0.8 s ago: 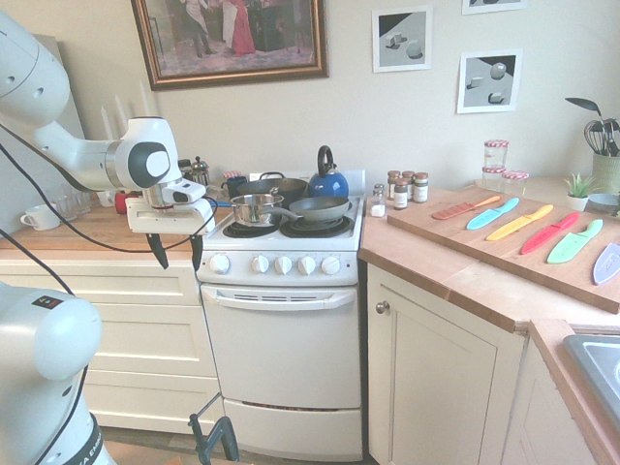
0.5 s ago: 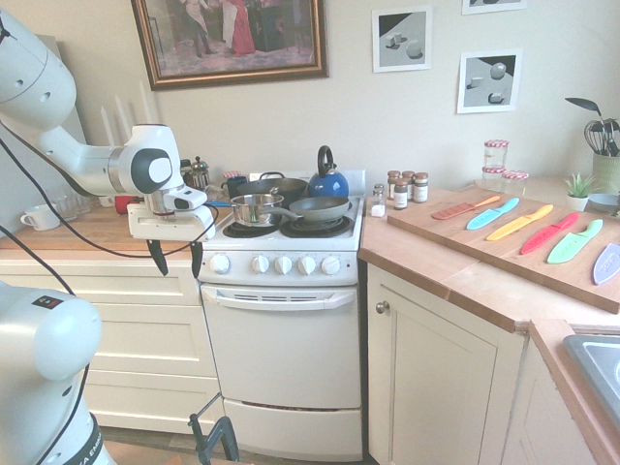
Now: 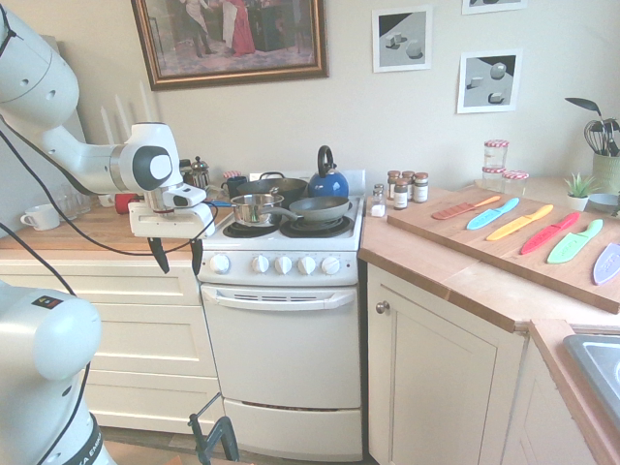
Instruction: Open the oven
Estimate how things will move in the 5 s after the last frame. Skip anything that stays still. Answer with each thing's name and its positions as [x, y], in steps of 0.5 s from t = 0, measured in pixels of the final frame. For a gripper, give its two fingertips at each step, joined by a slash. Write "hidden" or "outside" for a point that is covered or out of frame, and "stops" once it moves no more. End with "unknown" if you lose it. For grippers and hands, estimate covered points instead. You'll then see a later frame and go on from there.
robot gripper: [167, 272]/[196, 275] [186, 288]/[215, 293] [201, 321]/[230, 326] [214, 317]/[242, 322] [227, 312]/[252, 319] [240, 303]/[259, 311] [250, 297]/[265, 308] [249, 307]/[263, 321] [250, 304]/[261, 317] [250, 307]/[260, 320] [249, 317]/[259, 332]

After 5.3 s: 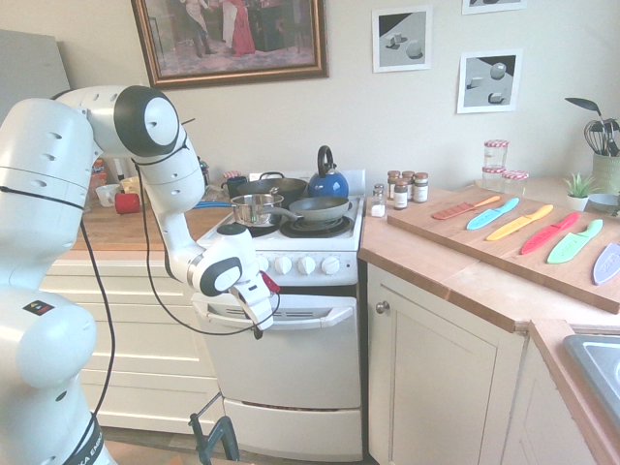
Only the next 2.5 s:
white oven door: [282, 352] [279, 361] [277, 370] stops
robot gripper: [249, 324]/[259, 339] [240, 343]/[249, 359] [230, 362]/[239, 379] [222, 358]/[232, 374] [212, 337]/[225, 351] [195, 330]/[213, 344]

